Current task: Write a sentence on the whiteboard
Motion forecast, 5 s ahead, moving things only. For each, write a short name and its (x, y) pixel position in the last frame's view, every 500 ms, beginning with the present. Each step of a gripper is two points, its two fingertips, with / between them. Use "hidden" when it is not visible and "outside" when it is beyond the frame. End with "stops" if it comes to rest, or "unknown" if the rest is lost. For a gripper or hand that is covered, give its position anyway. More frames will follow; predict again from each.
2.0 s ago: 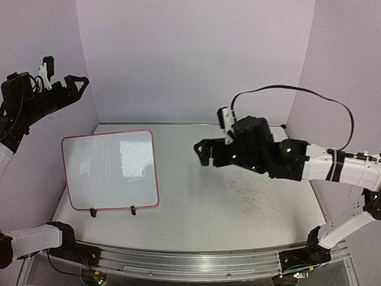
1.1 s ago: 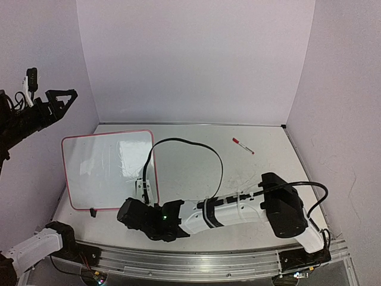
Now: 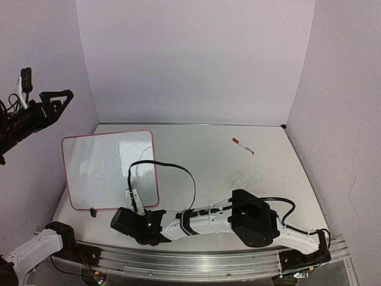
pink-framed whiteboard: (111, 170) (118, 172) (142, 172) (173, 169) (186, 169) (196, 168) stops
white marker pen: (243, 146) (243, 146) (243, 146) (243, 146) (243, 146) (243, 146) (243, 146) (243, 146) (243, 146) (250, 140) (263, 126)
left gripper: (71, 91)/(73, 95) (70, 92)/(72, 96) (78, 95)/(80, 99) (93, 102)/(95, 106) (100, 105)/(102, 108) (105, 106)/(106, 109) (109, 107)/(110, 110) (114, 109)/(115, 112) (119, 113)/(120, 116) (123, 118)/(124, 121) (124, 118)/(125, 121)
right gripper: (130, 210)/(136, 211) (142, 209)/(147, 208) (171, 205)/(176, 203) (202, 201)/(207, 199) (213, 201)/(219, 200) (220, 204)/(226, 203) (222, 196)/(224, 205) (258, 139)/(256, 151) (257, 130)/(257, 137) (249, 136)/(252, 139) (262, 125)/(264, 128)

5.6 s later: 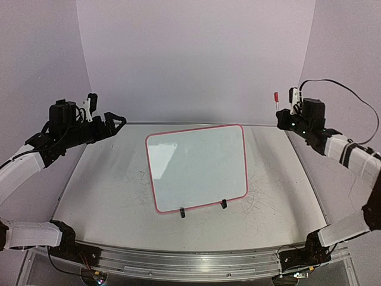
white marker pen: (278, 111) (226, 147) (204, 176) (199, 182) (199, 183) (197, 182) (201, 181) (205, 183) (204, 184) (203, 186) (201, 187)
red marker cap: (276, 97) (215, 134) (189, 167) (183, 175) (183, 175) (180, 173) (140, 154) hidden (133, 189) stops
left gripper: (125, 119)/(126, 122) (156, 136)/(157, 140) (182, 163)/(181, 167) (187, 171)/(186, 175) (188, 172)/(186, 176) (184, 170)/(182, 174) (143, 152)/(143, 156) (128, 169)/(128, 174) (131, 186)/(131, 192) (132, 167)/(132, 172) (140, 153)/(140, 157)
right gripper: (277, 113)/(278, 116) (228, 149)/(227, 153) (206, 175)/(206, 179) (201, 181)/(201, 186) (201, 182)/(201, 186) (199, 181)/(199, 185) (204, 181)/(204, 186) (207, 182)/(207, 187) (207, 184)/(207, 188) (205, 186)/(205, 190) (203, 188)/(202, 192)

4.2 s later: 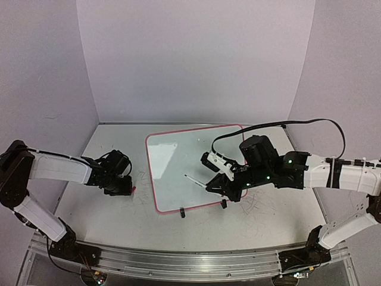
white marker pen: (204, 185) (203, 188) (200, 187) (197, 187) (194, 187) (189, 159) (195, 147) (199, 148) (200, 150) (200, 152) (200, 154)
left gripper: (132, 185)/(131, 193) (132, 150)/(132, 154) (148, 159)/(148, 163) (165, 170)/(165, 175) (183, 182)/(182, 187) (178, 157)/(177, 161) (186, 145)/(186, 151) (190, 146)/(190, 152) (192, 148)/(192, 153) (191, 150)/(191, 155) (191, 152)/(191, 158)
right gripper: (206, 185)/(206, 189) (204, 186)/(204, 191) (202, 189)/(201, 194) (199, 191)/(197, 196) (197, 194)/(193, 198) (230, 155)/(229, 159) (215, 141)/(214, 151) (208, 140)/(205, 149) (204, 143)/(201, 150) (201, 147)/(199, 153) (198, 152)/(198, 156)

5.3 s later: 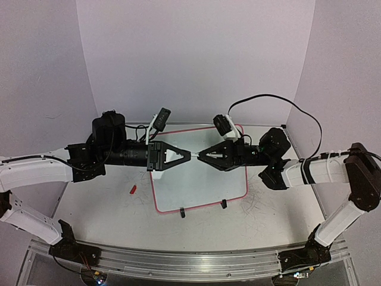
white marker pen: (200, 155) (199, 154) (199, 151) (199, 151) (213, 147) (244, 138) (263, 137) (241, 146) (218, 155) (208, 155) (204, 153)
left gripper: (191, 153)/(191, 159) (190, 152)/(190, 157) (189, 150)/(189, 155) (189, 150)/(189, 155) (178, 146)/(179, 151) (155, 137)/(156, 141) (145, 146)/(146, 149) (143, 149)/(144, 152) (141, 152)/(142, 155) (143, 154)/(145, 157) (146, 157)/(146, 160)
right gripper: (198, 153)/(197, 158) (197, 153)/(196, 157) (196, 150)/(196, 154) (196, 149)/(196, 154) (211, 144)/(210, 149) (242, 135)/(241, 139) (259, 135)/(257, 138) (236, 143)/(234, 147) (212, 151)/(210, 155) (203, 152)/(202, 156) (199, 149)/(197, 153)

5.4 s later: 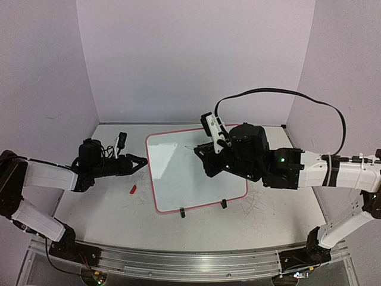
white marker pen: (201, 151) (188, 154) (178, 154) (171, 155) (169, 157) (168, 161) (170, 160) (169, 162) (167, 163) (165, 164) (164, 165)
right gripper: (195, 147)/(194, 151) (183, 150)/(182, 153) (173, 150)/(171, 153) (166, 152)/(165, 155) (164, 153)/(163, 156) (164, 158)/(163, 161) (165, 156)/(164, 159) (164, 159)/(163, 162) (163, 159)/(161, 162) (160, 160)/(159, 163) (160, 161)/(158, 164)

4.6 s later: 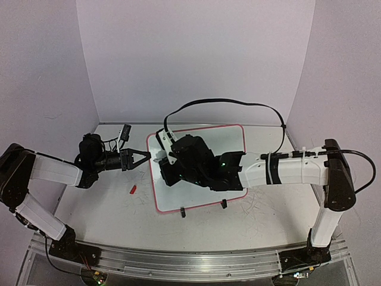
white marker pen: (164, 164) (164, 165) (166, 168) (169, 171) (170, 173) (168, 175) (166, 177) (166, 174) (174, 169) stops
right gripper: (160, 160)/(158, 163) (160, 162)/(158, 165) (161, 164)/(160, 167) (164, 167)/(163, 170) (165, 170)/(164, 172) (164, 172)/(162, 175) (162, 173)/(160, 176) (161, 171)/(160, 174) (170, 166)/(168, 169) stops

